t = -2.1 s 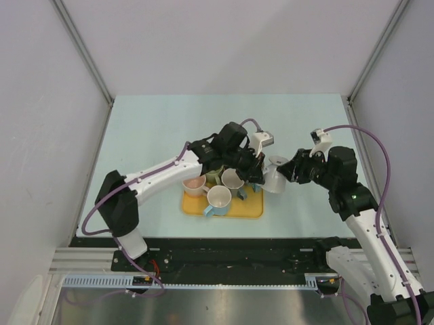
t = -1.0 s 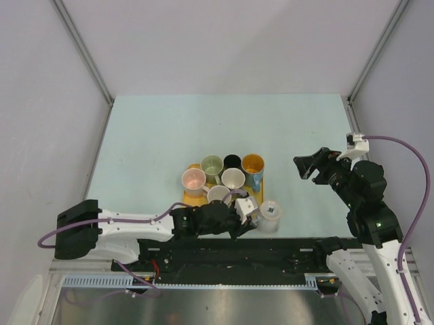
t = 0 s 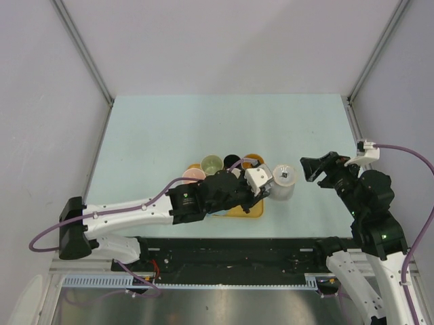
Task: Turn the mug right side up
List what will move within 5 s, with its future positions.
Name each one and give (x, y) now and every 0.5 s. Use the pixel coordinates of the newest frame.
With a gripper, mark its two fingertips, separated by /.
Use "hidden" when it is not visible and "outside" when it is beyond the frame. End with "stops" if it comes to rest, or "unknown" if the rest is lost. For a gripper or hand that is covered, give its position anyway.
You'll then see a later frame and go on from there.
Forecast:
white footed mug: (283, 182) (292, 184) (300, 187) (300, 184) stops
robot's left gripper: (268, 190)/(269, 192) (265, 193)/(267, 195) (285, 193)/(286, 195) (287, 182)/(288, 184) (289, 187)/(290, 189) (298, 186)/(298, 186) (287, 184)/(295, 192) (249, 177)/(268, 195) (260, 190)/(276, 210) (288, 191)/(299, 211) (285, 181)/(296, 198)
robot's right gripper: (302, 158)/(319, 160) (304, 157)/(322, 160) (317, 154)/(336, 160) (323, 151)/(342, 157) (324, 151)/(343, 158) (324, 153)/(343, 161) (323, 153)/(343, 160) (306, 167)/(326, 175) (301, 167)/(318, 179) (321, 162)/(338, 175) (322, 165)/(340, 177)

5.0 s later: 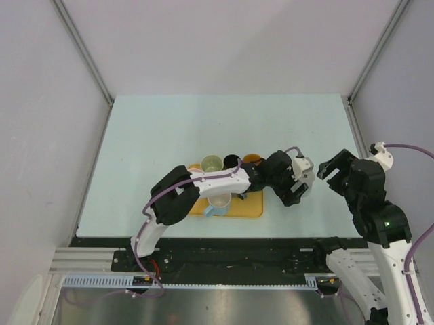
white footed mug: (302, 183) (302, 183) (302, 183) (302, 183) (308, 185) (308, 187) (304, 188) (307, 148) (305, 117) (302, 110) (302, 113)
robot's left gripper: (288, 184)/(299, 201) (285, 172)/(297, 187) (290, 180)/(302, 196) (293, 178)/(304, 194) (299, 187)/(299, 188) (299, 188)/(299, 189) (294, 190)/(294, 190) (300, 158)/(300, 158) (294, 118)/(295, 118) (291, 125)/(291, 125) (291, 129)/(292, 129)
robot's right gripper: (322, 165)/(340, 177) (321, 164)/(339, 176) (321, 164)/(339, 176) (321, 164)/(339, 176) (320, 164)/(339, 176) (320, 165)/(339, 177) (322, 164)/(340, 175) (330, 164)/(348, 174) (311, 156)/(324, 160) (292, 142)/(300, 141) (294, 138)/(300, 137)

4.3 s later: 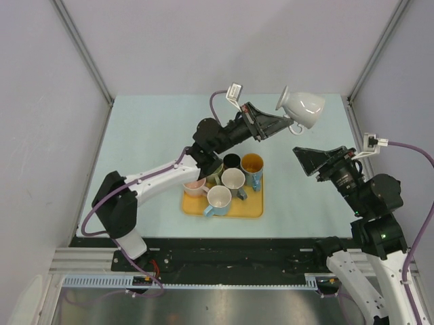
white footed mug: (302, 108) (302, 112) (301, 115) (302, 118) (300, 116) (298, 114) (294, 116) (291, 119) (291, 146) (289, 178) (268, 186)
robot's left gripper: (292, 120)/(292, 120) (291, 129)/(292, 129) (291, 129)/(291, 129) (292, 130)/(292, 130) (293, 130)/(293, 130) (293, 130)/(293, 130) (290, 134)/(290, 133) (276, 144)/(276, 144) (223, 160)/(224, 167) (196, 156)/(205, 163) (191, 160)/(202, 166)
robot's right gripper: (295, 147)/(304, 148) (292, 136)/(298, 135) (295, 144)/(301, 143) (290, 141)/(296, 143) (292, 134)/(295, 134) (294, 132)/(294, 132) (291, 134)/(292, 134) (290, 137)/(290, 137) (291, 150)/(292, 150) (295, 194)/(297, 194) (276, 200)/(277, 199)

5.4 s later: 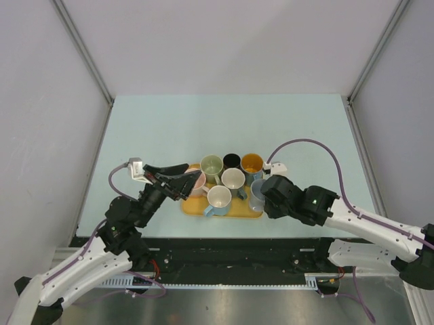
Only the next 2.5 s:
white footed mug: (260, 194) (257, 196) (254, 198) stops
robot's left gripper: (188, 164)/(200, 169) (184, 164)/(197, 169) (184, 166)/(197, 170) (184, 167)/(197, 171) (182, 168)/(198, 172) (187, 162)/(209, 163)
robot's right gripper: (267, 208)/(269, 208) (263, 210)/(265, 210) (259, 212)/(261, 212) (258, 213)/(264, 211) (249, 207)/(265, 204) (269, 157)/(289, 159)

